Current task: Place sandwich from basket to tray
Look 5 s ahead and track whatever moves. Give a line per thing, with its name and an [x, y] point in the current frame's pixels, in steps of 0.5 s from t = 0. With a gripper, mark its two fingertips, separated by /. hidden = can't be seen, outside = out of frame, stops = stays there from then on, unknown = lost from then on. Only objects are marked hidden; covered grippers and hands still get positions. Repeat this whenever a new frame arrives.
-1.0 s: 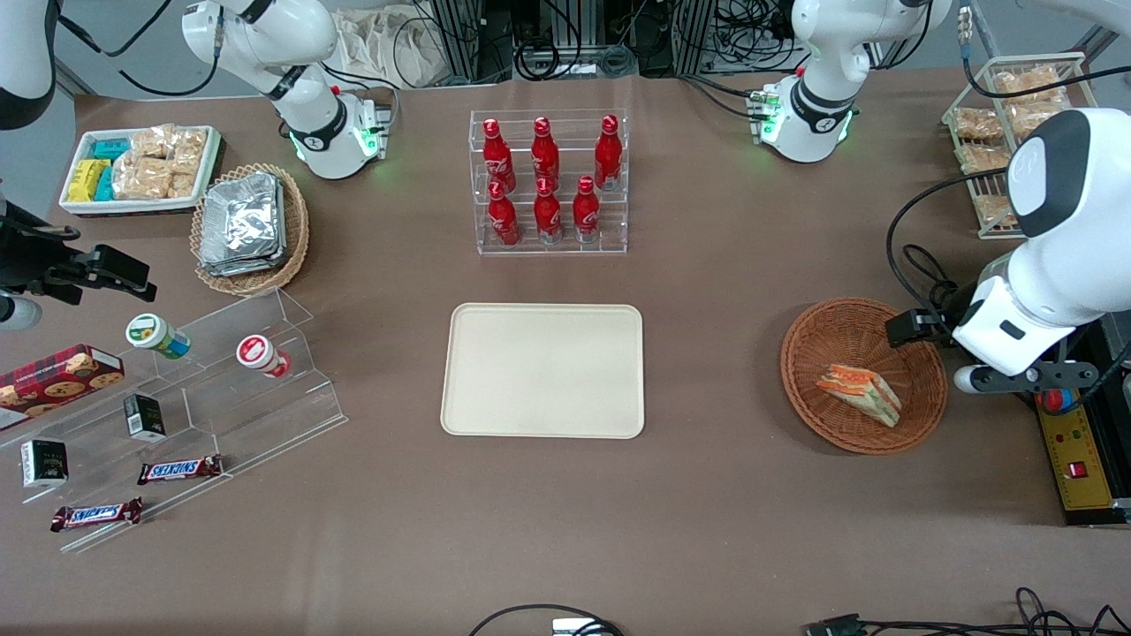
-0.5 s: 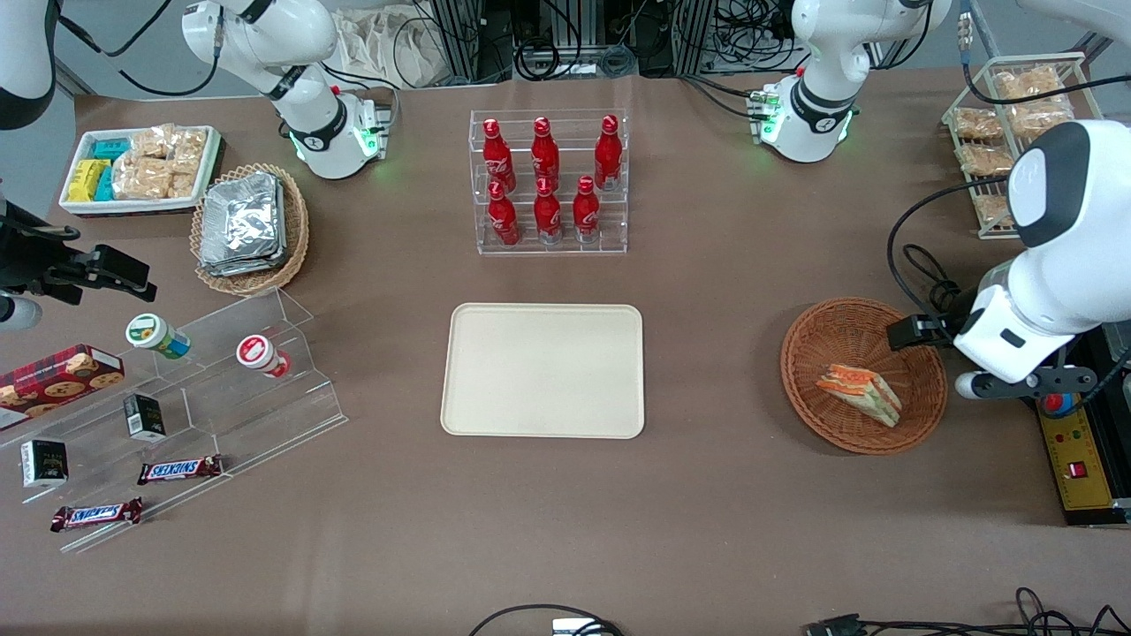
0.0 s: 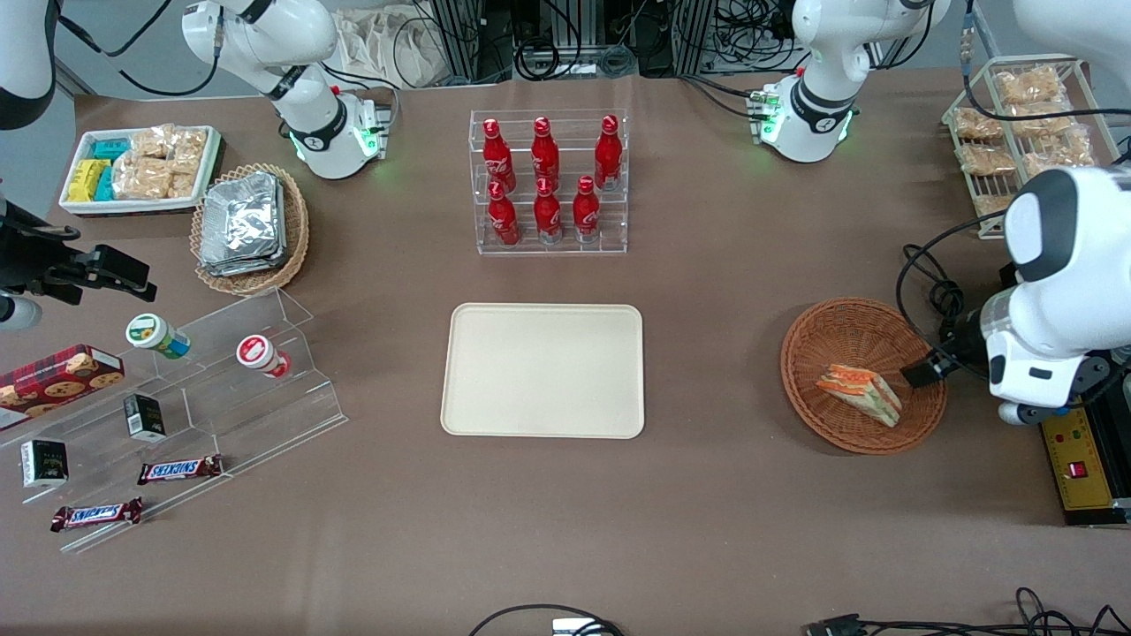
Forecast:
wrapped triangular sandwich: [861, 392] [861, 392] [861, 392] [861, 392] [861, 392] [861, 392] [871, 387] [898, 374] hidden hidden hidden
gripper: [907, 374]/[954, 342] [890, 386]/[918, 342] [871, 395]/[895, 352] [869, 404]/[892, 361] [876, 412]/[899, 369] [861, 412]/[881, 369] [858, 405]/[870, 378] [892, 382]/[900, 370] [895, 381]/[904, 375] [743, 387]/[754, 385] [654, 372]/[664, 372]

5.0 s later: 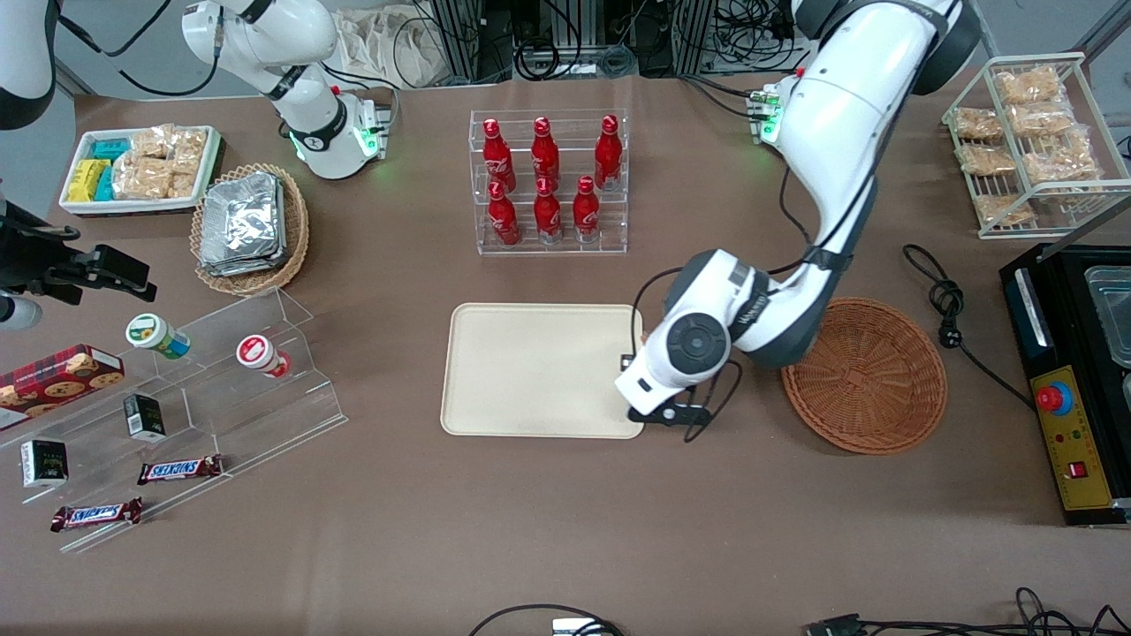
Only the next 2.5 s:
gripper: [651, 371]/[661, 371] [623, 369]/[633, 369] [618, 368]/[630, 369] [606, 365]/[652, 369] [700, 321]/[756, 324] [863, 313]/[928, 311]

